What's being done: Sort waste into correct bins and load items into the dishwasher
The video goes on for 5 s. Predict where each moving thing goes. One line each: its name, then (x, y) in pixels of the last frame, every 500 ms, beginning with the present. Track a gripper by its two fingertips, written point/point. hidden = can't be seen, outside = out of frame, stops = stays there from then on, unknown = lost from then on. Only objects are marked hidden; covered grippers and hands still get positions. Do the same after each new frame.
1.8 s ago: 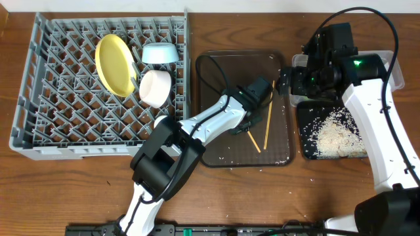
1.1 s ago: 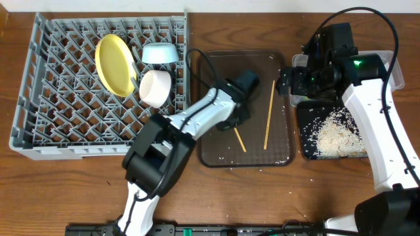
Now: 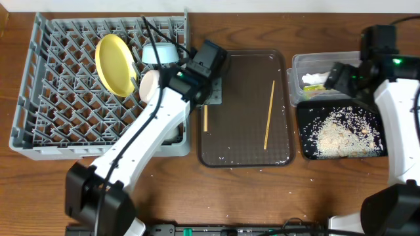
wooden chopstick: (206, 96) (191, 92) (180, 81) (180, 82) (181, 90) (182, 98) stops
robot's left gripper: (203, 92)/(204, 92) (188, 88)/(189, 88) (180, 75)/(181, 75) (173, 74)/(181, 75) (172, 75)/(187, 77) (228, 96)/(244, 99) (248, 119)/(261, 122) (255, 122)/(269, 126) (257, 128)/(270, 132) (257, 129)/(270, 133) (263, 132)/(265, 133)

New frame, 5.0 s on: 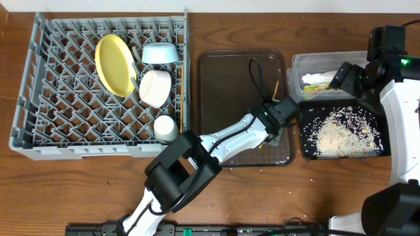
wooden chopstick: (268, 114) (233, 95) (198, 77) (170, 66) (173, 73) (176, 81) (178, 87) stops
robot's left gripper: (263, 132)/(265, 133) (250, 128)/(251, 128) (198, 92)/(200, 92) (163, 85)/(170, 85) (157, 87)/(169, 86) (116, 137)/(152, 133) (101, 169)/(137, 162) (98, 154)/(133, 142) (72, 146)/(99, 125) (72, 143)/(97, 125) (81, 147)/(108, 130)

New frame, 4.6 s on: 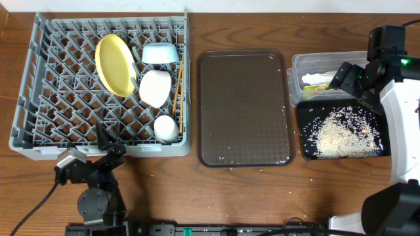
robot's left gripper: (73, 143)/(99, 125) (83, 148)/(110, 132) stops
robot's right gripper: (339, 84)/(372, 102) (339, 84)/(372, 102) (339, 84)/(372, 102) (339, 84)/(372, 102) (340, 84)/(373, 102) (337, 80)/(375, 94) (323, 120)/(358, 129) (319, 129)/(351, 136) stops

